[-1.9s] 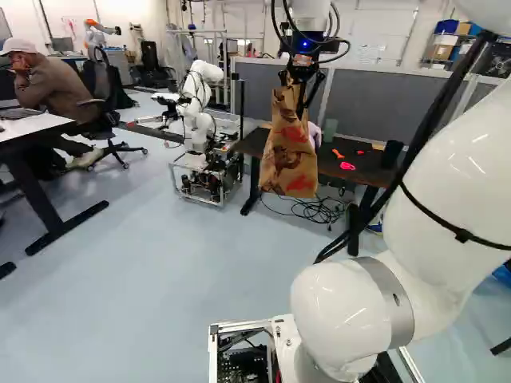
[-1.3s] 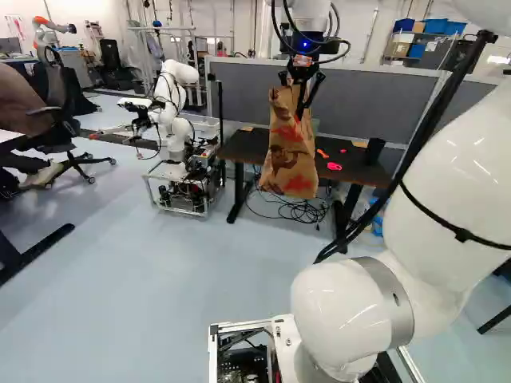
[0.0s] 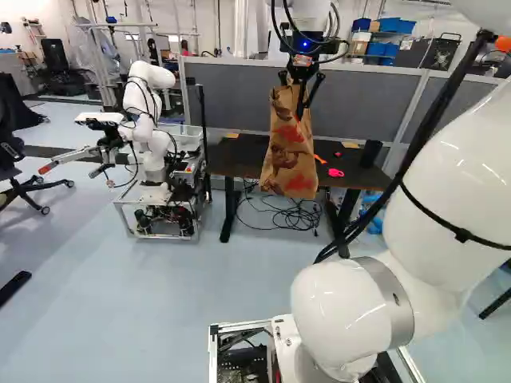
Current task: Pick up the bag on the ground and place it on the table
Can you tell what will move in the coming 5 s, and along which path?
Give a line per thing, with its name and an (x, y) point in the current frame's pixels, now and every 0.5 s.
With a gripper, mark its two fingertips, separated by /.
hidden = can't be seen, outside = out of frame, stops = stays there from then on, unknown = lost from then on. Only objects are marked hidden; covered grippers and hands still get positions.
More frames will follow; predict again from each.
brown paper bag: (290, 144) (289, 144) (290, 144) (289, 144) (288, 144) (288, 144) (289, 144) (287, 142) (282, 140) (275, 143) (268, 149)
robot's right gripper: (293, 129)/(294, 129) (293, 129)/(294, 129) (293, 129)/(294, 129) (293, 129)/(294, 129) (293, 129)/(294, 129) (293, 129)/(294, 129) (293, 129)/(294, 129) (291, 128)/(293, 128) (286, 124)/(288, 124) (275, 130)/(276, 131) (266, 137)/(267, 137)

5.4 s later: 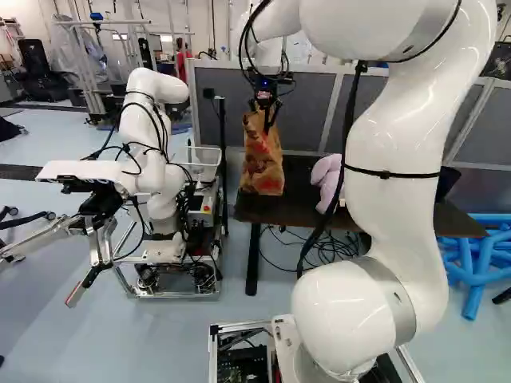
brown paper bag: (262, 154) (259, 158) (257, 163) (257, 167) (257, 169) (257, 169) (257, 168) (257, 165) stops
robot's right gripper: (263, 142)/(264, 142) (259, 146)/(260, 146) (257, 151)/(259, 151) (256, 157)/(257, 158) (256, 159)/(258, 159) (245, 155)/(269, 158) (242, 152)/(272, 156) (243, 145)/(273, 149) (244, 138)/(275, 142) (246, 133)/(279, 136) (249, 127)/(284, 130)

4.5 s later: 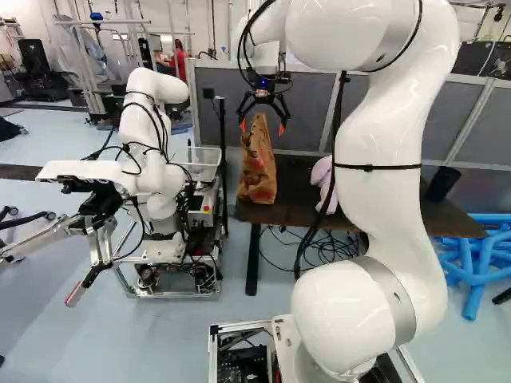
brown paper bag: (257, 163) (257, 163) (257, 163) (257, 159) (256, 155) (255, 149) (254, 144) (254, 141) stops

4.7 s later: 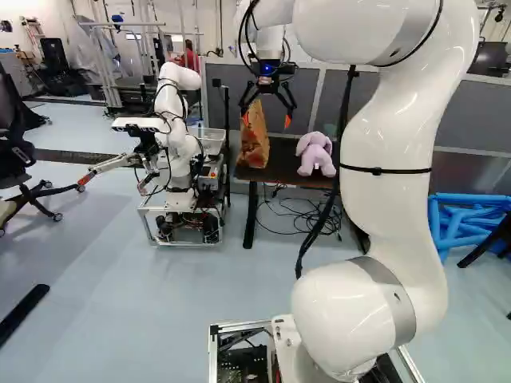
robot's right gripper: (249, 127)/(285, 129) (249, 127)/(284, 130) (249, 130)/(284, 133) (249, 134)/(283, 138) (249, 139)/(282, 144) (250, 146)/(282, 151) (252, 152)/(284, 156) (255, 158)/(287, 161) (258, 163)/(291, 165) (261, 167)/(295, 168) (263, 170)/(298, 170)

